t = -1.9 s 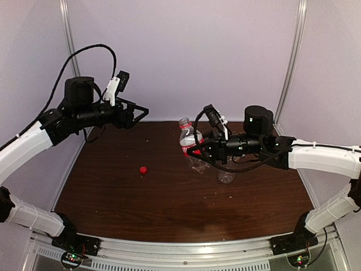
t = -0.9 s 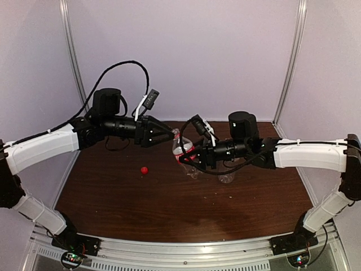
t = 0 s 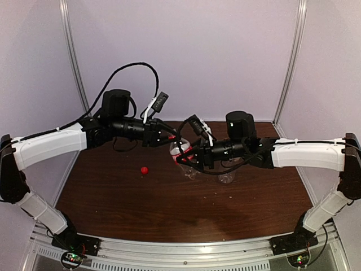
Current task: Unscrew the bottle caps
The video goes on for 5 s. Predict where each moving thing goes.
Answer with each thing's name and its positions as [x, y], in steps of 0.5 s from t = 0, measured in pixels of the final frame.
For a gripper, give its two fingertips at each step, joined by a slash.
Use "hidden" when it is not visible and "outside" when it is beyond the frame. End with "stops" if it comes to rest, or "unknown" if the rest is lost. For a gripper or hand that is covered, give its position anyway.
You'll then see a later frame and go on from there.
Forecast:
small bottle with red label: [183, 155] [179, 158] [159, 146] [146, 142] [146, 145] stops
large clear plastic bottle: [228, 167] [228, 167] [228, 167] [228, 167] [228, 167] [228, 167] [228, 167] [228, 167] [228, 166] [219, 162] [206, 158]
white bottle cap: hidden hidden hidden hidden hidden hidden [231, 149] hidden hidden hidden [214, 135]
robot's left gripper: [180, 135]/[180, 137] [176, 137]/[178, 139] [154, 128]/[158, 130] [142, 127]/[147, 128] [144, 132]/[149, 134] [144, 133]/[150, 135] [135, 129]/[153, 133] [131, 121]/[149, 125] [129, 116]/[147, 119] [122, 117]/[140, 119] [127, 114]/[138, 117]
robot's right gripper: [177, 160]/[180, 154] [176, 165]/[183, 153] [183, 157]/[194, 145] [194, 144]/[211, 134] [198, 145]/[216, 135] [201, 144]/[220, 135] [213, 141]/[235, 132] [222, 145]/[241, 139] [223, 150]/[235, 147] [225, 149]/[232, 148] [213, 139]/[218, 137]

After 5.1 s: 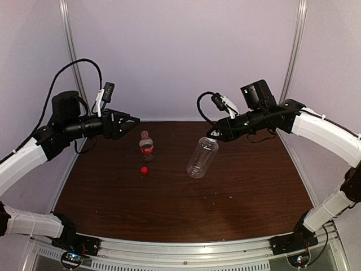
large clear plastic bottle: [202, 157] [182, 156] [171, 155] [170, 152] [173, 147] [176, 143] [177, 144] [177, 143] [176, 144] [175, 149] [179, 144]
white bottle cap: [214, 135] [195, 132] [185, 129] [182, 125] [182, 118] [182, 112] [183, 112] [182, 112] [180, 110] [179, 112] [184, 110]
robot's left gripper: [130, 117]/[139, 121] [151, 133]/[156, 147] [166, 151]/[171, 165] [172, 153]/[174, 159] [176, 147]/[179, 150] [178, 141]/[182, 144] [179, 142]/[183, 145] [179, 141]/[183, 144] [181, 142]/[181, 147] [181, 148]/[177, 153] [183, 141]/[183, 146]
robot's right gripper: [208, 136]/[212, 134] [187, 132]/[191, 131] [179, 128]/[181, 127] [178, 127]/[180, 126] [184, 119]/[192, 119] [180, 111]/[189, 112] [178, 113]/[185, 114] [178, 112]/[183, 112] [177, 112]/[178, 111] [178, 115]/[176, 111] [179, 106]/[188, 103]

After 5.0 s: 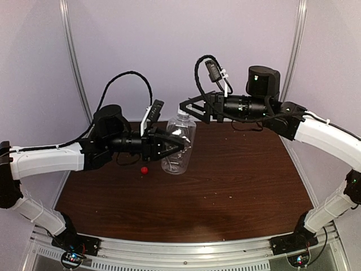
large clear plastic bottle: [179, 144] [177, 144] [176, 145] [176, 146] [177, 150] [176, 152] [176, 148] [174, 146] [174, 147] [174, 149] [174, 156]
white bottle cap: [184, 110] [185, 111] [185, 113] [185, 114] [183, 115] [183, 118] [184, 117] [182, 115] [182, 116] [183, 117] [181, 119]
robot's left gripper: [183, 141]/[183, 146] [180, 141]/[183, 146] [179, 142]/[182, 146] [179, 144]/[182, 148] [182, 150]/[180, 156] [181, 150]/[180, 156] [178, 146]/[181, 151] [176, 144]/[180, 149] [176, 144]/[179, 149] [178, 146]/[181, 151] [181, 154]/[177, 159]
robot's right gripper: [180, 107]/[187, 103] [175, 108]/[187, 106] [177, 111]/[183, 111] [178, 114]/[183, 113] [178, 119]/[177, 116] [177, 120]/[178, 114] [174, 112]/[187, 109] [174, 111]/[189, 110] [175, 116]/[182, 115] [176, 117]/[180, 115] [178, 121]/[176, 117]

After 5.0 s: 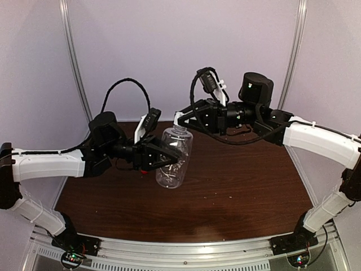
large clear plastic bottle: [174, 156] [177, 152] [176, 147] [175, 146] [174, 147] [175, 152] [175, 155] [176, 149] [174, 148] stops
robot's left gripper: [181, 154]/[177, 159] [182, 150]/[181, 156] [179, 145]/[182, 150] [177, 144]/[181, 149] [176, 145]/[180, 149] [181, 151]/[179, 156] [181, 154]/[178, 159] [180, 147]/[182, 152] [177, 146]/[180, 150] stops
robot's right gripper: [178, 121]/[176, 117] [178, 116]/[182, 111] [178, 108]/[191, 108] [175, 114]/[188, 114] [177, 115]/[182, 115] [180, 118]/[180, 116] [181, 119]/[181, 115] [180, 105]/[193, 104] [174, 113]/[189, 113] [176, 116]/[182, 115] [176, 116]/[181, 115]

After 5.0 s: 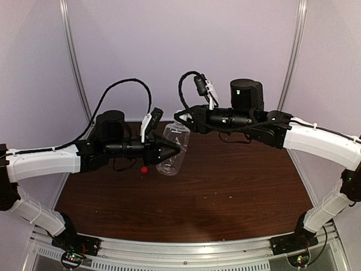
large clear plastic bottle: [173, 148] [174, 156] [175, 151] [174, 147] [173, 147] [172, 148] [172, 153] [173, 152] stops
robot's left gripper: [176, 145]/[179, 150] [180, 155]/[177, 160] [181, 150]/[179, 156] [177, 145]/[179, 150] [175, 144]/[178, 149] [174, 145]/[178, 150] [177, 148]/[177, 154] [178, 154]/[173, 160] [179, 149]/[178, 155] stops
robot's right gripper: [176, 116]/[181, 115] [180, 122]/[178, 119] [182, 114]/[185, 110] [173, 102]/[189, 101] [172, 115]/[185, 114] [174, 116]/[181, 115] [174, 117]/[176, 114] [178, 127]/[176, 118] [178, 122]/[182, 111] [176, 116]/[183, 110] [174, 113]/[180, 112]

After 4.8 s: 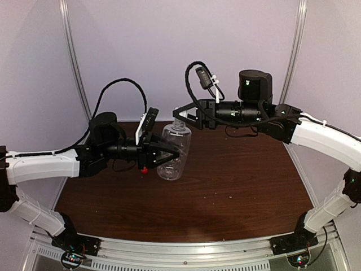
large clear plastic bottle: [174, 150] [174, 150] [170, 150] [164, 142] [160, 140] [160, 140] [162, 143] [169, 151] [171, 156] stops
white bottle cap: [181, 113] [183, 111] [209, 107] hidden hidden [200, 177] stops
robot's left gripper: [178, 147]/[178, 154] [178, 148]/[178, 154] [173, 147]/[176, 153] [166, 142]/[171, 147] [161, 136]/[166, 141] [160, 137]/[166, 142] [161, 138]/[166, 144] [171, 149]/[174, 155] [173, 154]/[176, 161] [174, 155]/[177, 161] [171, 149]/[179, 162]
robot's right gripper: [174, 114]/[180, 112] [176, 110]/[180, 109] [201, 106]/[207, 105] [198, 162]/[204, 159] [196, 175]/[201, 172] [198, 176]/[207, 172] [195, 153]/[210, 145] [188, 124]/[198, 117] [176, 131]/[183, 126] [175, 135]/[179, 132] [178, 134]/[182, 132]

